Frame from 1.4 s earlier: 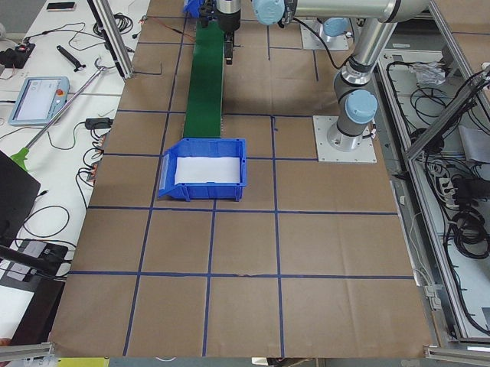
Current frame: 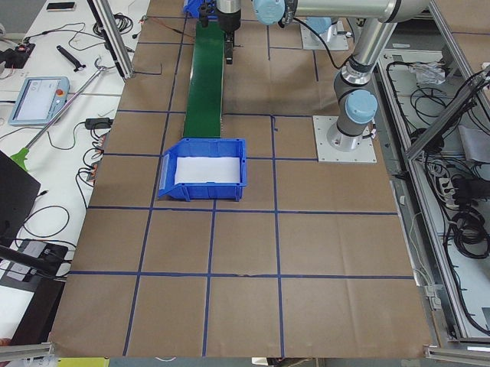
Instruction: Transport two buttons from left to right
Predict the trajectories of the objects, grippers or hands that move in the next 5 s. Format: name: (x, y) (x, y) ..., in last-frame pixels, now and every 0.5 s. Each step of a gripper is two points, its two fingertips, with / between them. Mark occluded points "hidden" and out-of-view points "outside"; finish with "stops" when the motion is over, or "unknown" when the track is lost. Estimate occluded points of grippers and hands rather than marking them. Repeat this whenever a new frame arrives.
robot's right gripper: outside outside (208, 0)/outside (208, 2)/outside (207, 0)/outside outside outside outside outside outside outside

